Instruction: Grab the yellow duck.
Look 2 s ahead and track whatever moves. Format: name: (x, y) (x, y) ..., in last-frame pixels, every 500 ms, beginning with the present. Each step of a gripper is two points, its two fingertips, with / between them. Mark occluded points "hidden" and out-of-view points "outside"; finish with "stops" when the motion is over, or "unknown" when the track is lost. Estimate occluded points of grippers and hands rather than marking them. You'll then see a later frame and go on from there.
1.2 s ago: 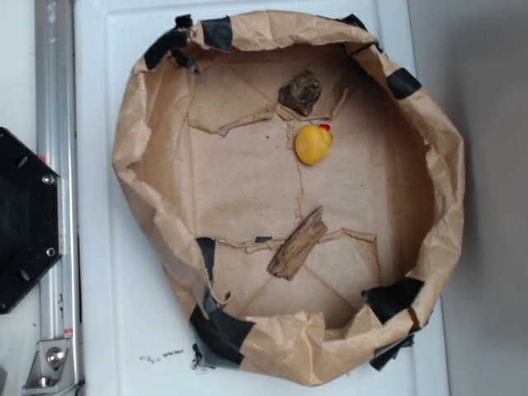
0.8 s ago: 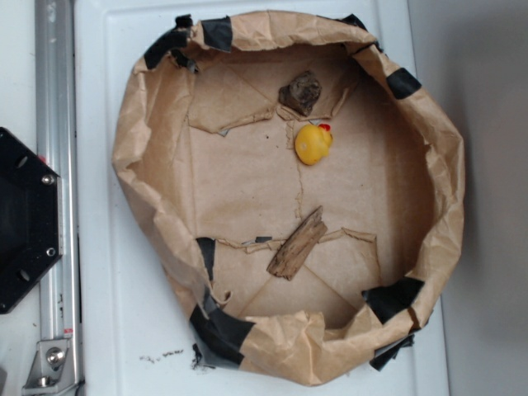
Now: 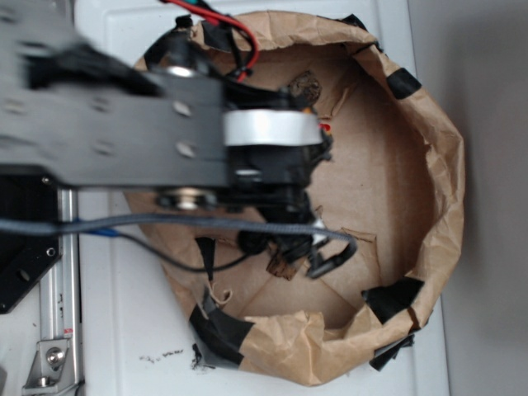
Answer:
yellow rubber duck: (314, 144) hidden (314, 137) (300, 129) (287, 125)
black robot gripper: (252, 219)/(227, 111) (308, 203)/(286, 120) (323, 157)/(304, 120) (306, 149)/(286, 114) (290, 149)/(271, 102)

